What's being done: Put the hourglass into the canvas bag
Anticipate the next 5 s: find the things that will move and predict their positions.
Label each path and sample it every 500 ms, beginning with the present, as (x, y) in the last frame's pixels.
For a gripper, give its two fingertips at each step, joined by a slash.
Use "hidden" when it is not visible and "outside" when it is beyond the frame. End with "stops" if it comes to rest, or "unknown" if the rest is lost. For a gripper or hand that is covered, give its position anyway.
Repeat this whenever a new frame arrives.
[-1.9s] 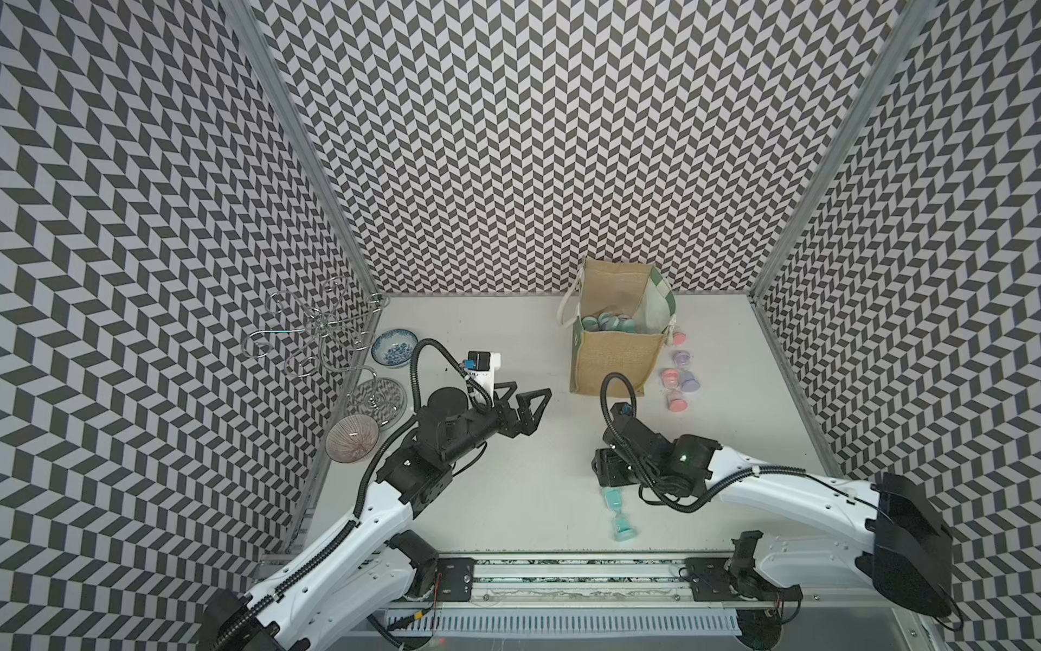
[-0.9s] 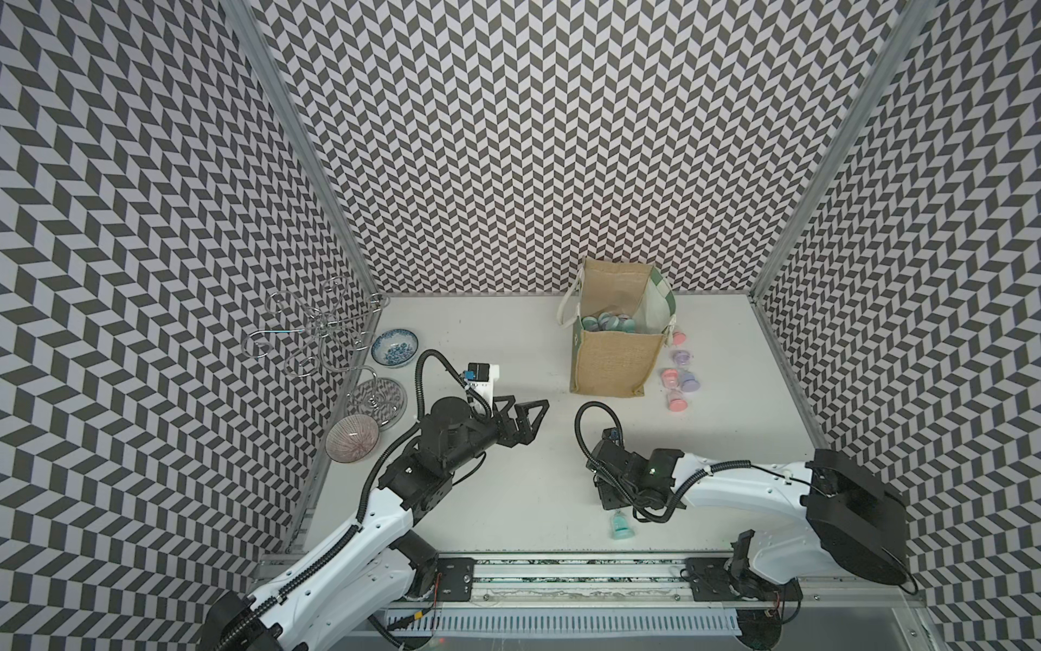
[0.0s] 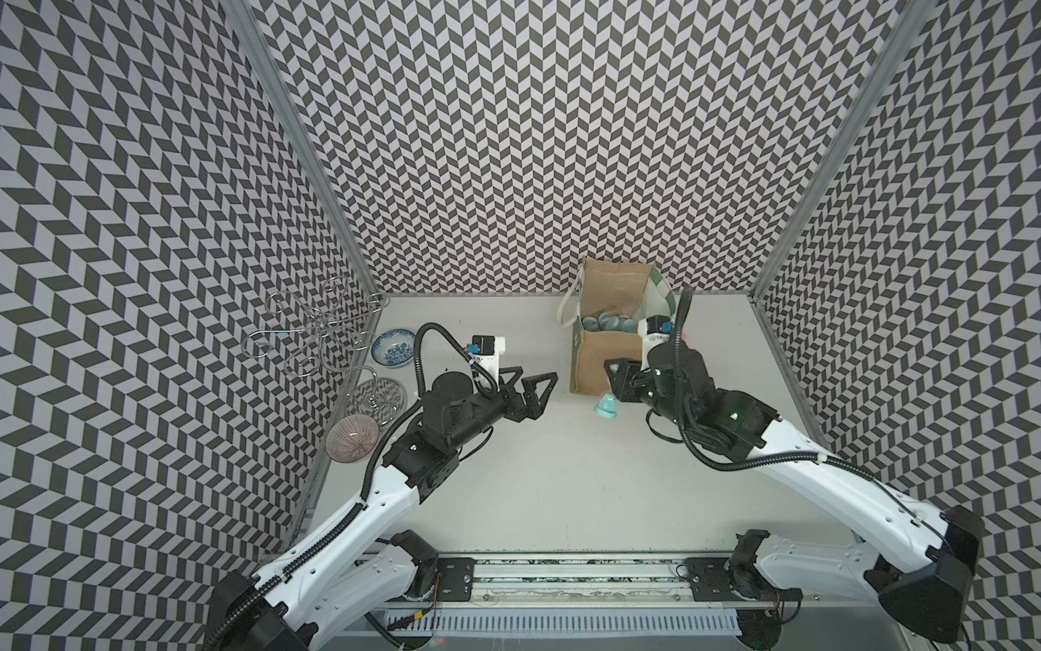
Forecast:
teal hourglass: (616, 391) (635, 317) (624, 313) (618, 321) stops
left gripper: (558, 374)/(522, 368) (567, 361)/(531, 355) (575, 357)/(540, 350) (576, 356)/(542, 350) (576, 356)/(541, 349) (577, 359)/(541, 352) (581, 377)/(546, 368) (587, 394)/(553, 382) (598, 399)/(564, 387) stops
right gripper: (608, 366)/(625, 382) (630, 291)/(645, 307) (620, 290)/(634, 305) (606, 310)/(622, 319) (605, 304)/(622, 315) (625, 294)/(643, 306) (649, 348)/(668, 350) (668, 392)/(687, 385) (664, 396)/(684, 387) stops

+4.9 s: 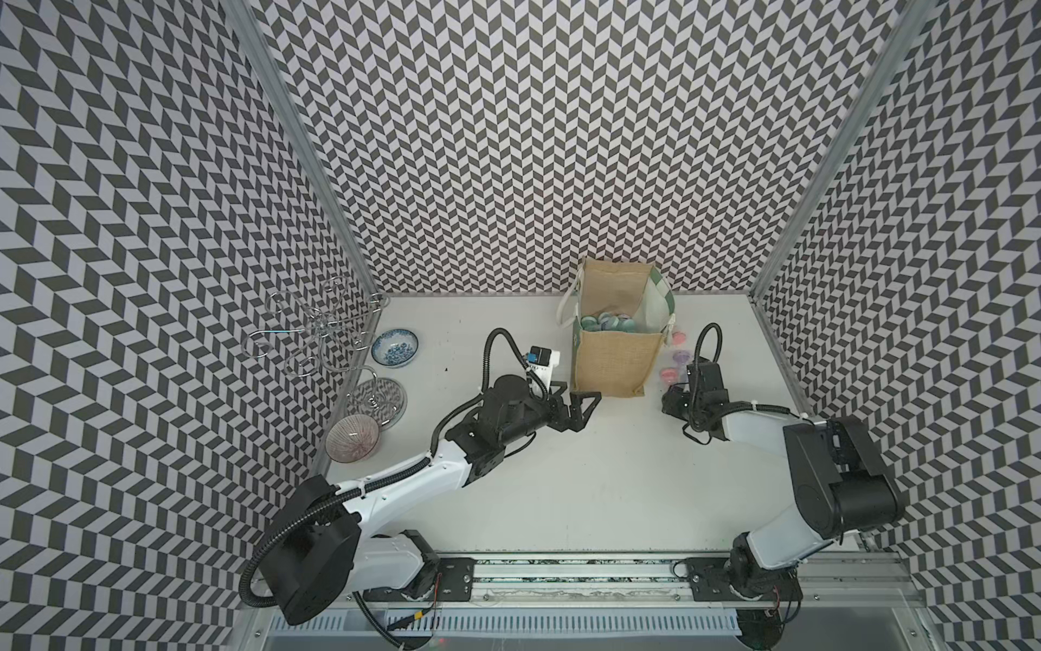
pink hourglass: (673, 391) (670, 391) (682, 380) (711, 355) (654, 299) (615, 299) (612, 316) (609, 321) stops
left gripper: (602, 394)/(568, 382) (599, 392)/(564, 381) (595, 382)/(560, 371) (594, 366)/(556, 355) (587, 352)/(550, 343) (582, 350)/(545, 343) (582, 351)/(545, 344) (582, 353)/(545, 345) (582, 358)/(547, 349) (586, 369)/(551, 359) (594, 378)/(560, 368)
right gripper: (662, 399)/(680, 391) (659, 400)/(677, 392) (670, 391)/(689, 385) (698, 363)/(717, 361) (646, 309)/(665, 304) (610, 308)/(626, 303) (605, 320)/(621, 313) (608, 317)/(625, 309) (636, 316)/(652, 306) (691, 332)/(708, 318) (694, 359)/(710, 342)

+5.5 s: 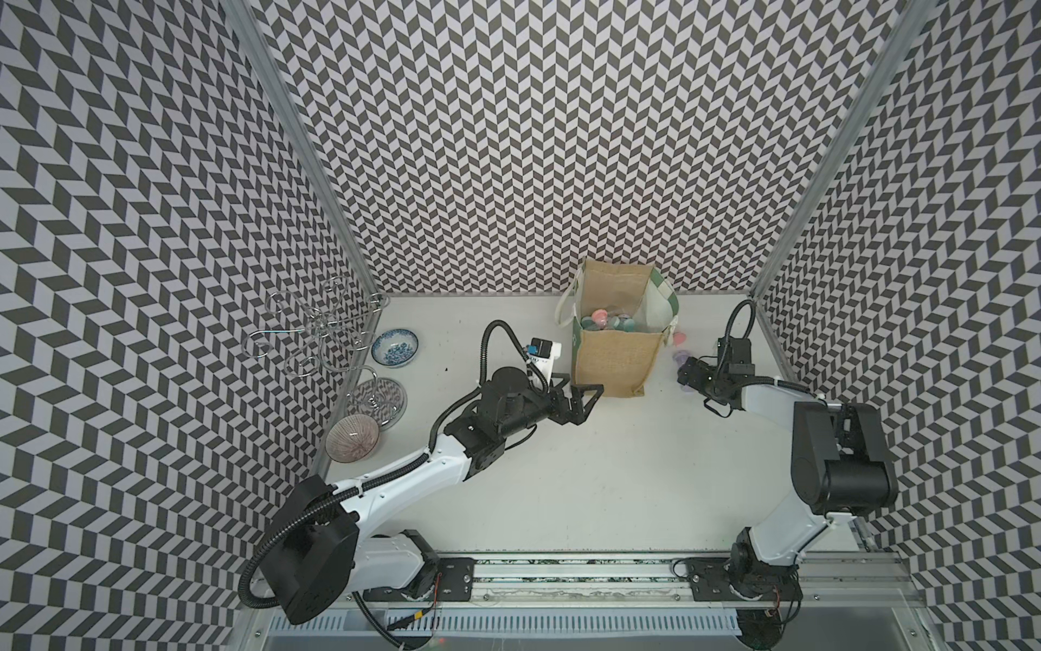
purple hourglass: (685, 371) (685, 370) (685, 370) (689, 355) (694, 337) (652, 298) (616, 300) (607, 311) stops
left gripper: (603, 387)/(569, 376) (603, 385)/(569, 374) (603, 384)/(569, 374) (600, 382)/(565, 371) (595, 380)/(559, 367) (587, 375)/(550, 362) (575, 374)/(538, 365) (569, 373)/(534, 366) (569, 373)/(532, 366) (571, 372)/(534, 365) (582, 369)/(545, 359)
right gripper: (678, 376)/(693, 358) (676, 378)/(690, 363) (675, 380)/(688, 367) (678, 367)/(694, 357) (682, 350)/(701, 343) (643, 312)/(662, 308) (611, 311)/(628, 305) (600, 322)/(616, 314) (599, 318)/(620, 308) (623, 302)/(641, 291) (680, 317)/(695, 301)

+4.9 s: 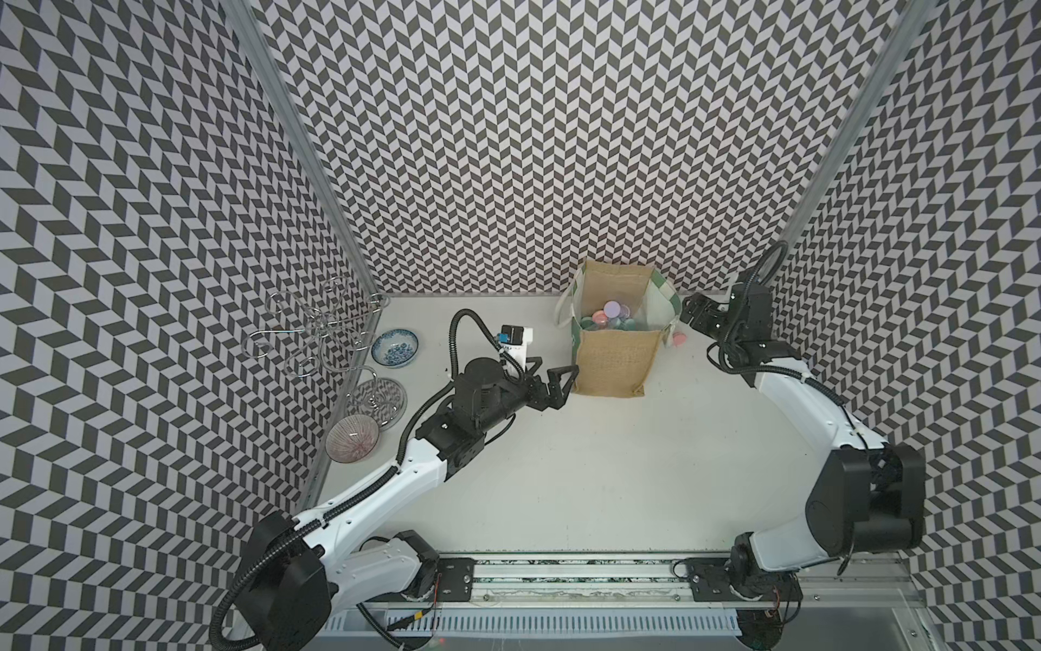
pink hourglass: (670, 339) (670, 339) hidden hidden hidden hidden (687, 321) (687, 305) (663, 305) (635, 309) (606, 313)
left gripper: (579, 368)/(542, 358) (591, 372)/(556, 361) (595, 369)/(560, 357) (595, 366)/(559, 355) (594, 365)/(559, 355) (594, 365)/(558, 355) (590, 361)/(554, 350) (580, 370)/(544, 360) (574, 377)/(537, 368) (569, 382)/(532, 374) (564, 388)/(526, 380)
right gripper: (682, 311)/(698, 295) (673, 338)/(685, 321) (671, 340)/(681, 323) (670, 342)/(680, 326) (670, 342)/(680, 326) (670, 343)/(681, 328) (678, 333)/(693, 321) (679, 319)/(697, 310) (656, 317)/(674, 308) (629, 319)/(645, 309) (601, 320)/(616, 309)

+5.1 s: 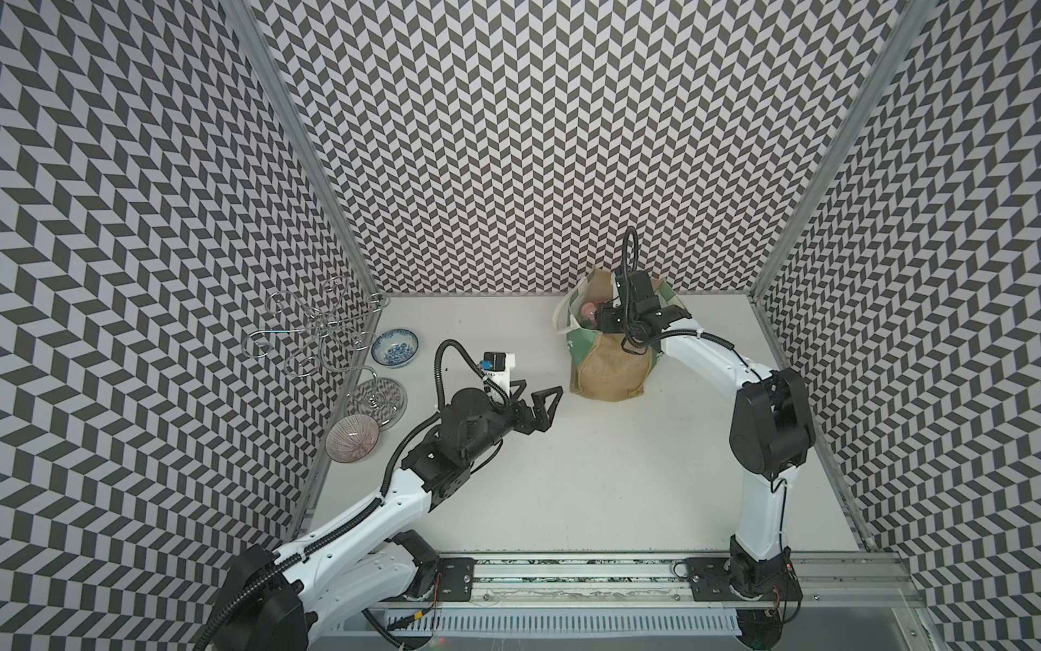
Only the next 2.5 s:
left gripper: (563, 389)/(525, 381) (560, 378)/(523, 373) (505, 342)/(477, 352) (469, 367)/(442, 369) (456, 374)/(423, 375) (456, 372)/(422, 373)
right gripper: (595, 321)/(610, 309) (598, 311)/(617, 300) (696, 346)/(717, 326) (701, 398)/(715, 378) (690, 380)/(720, 379) (687, 369)/(721, 372)

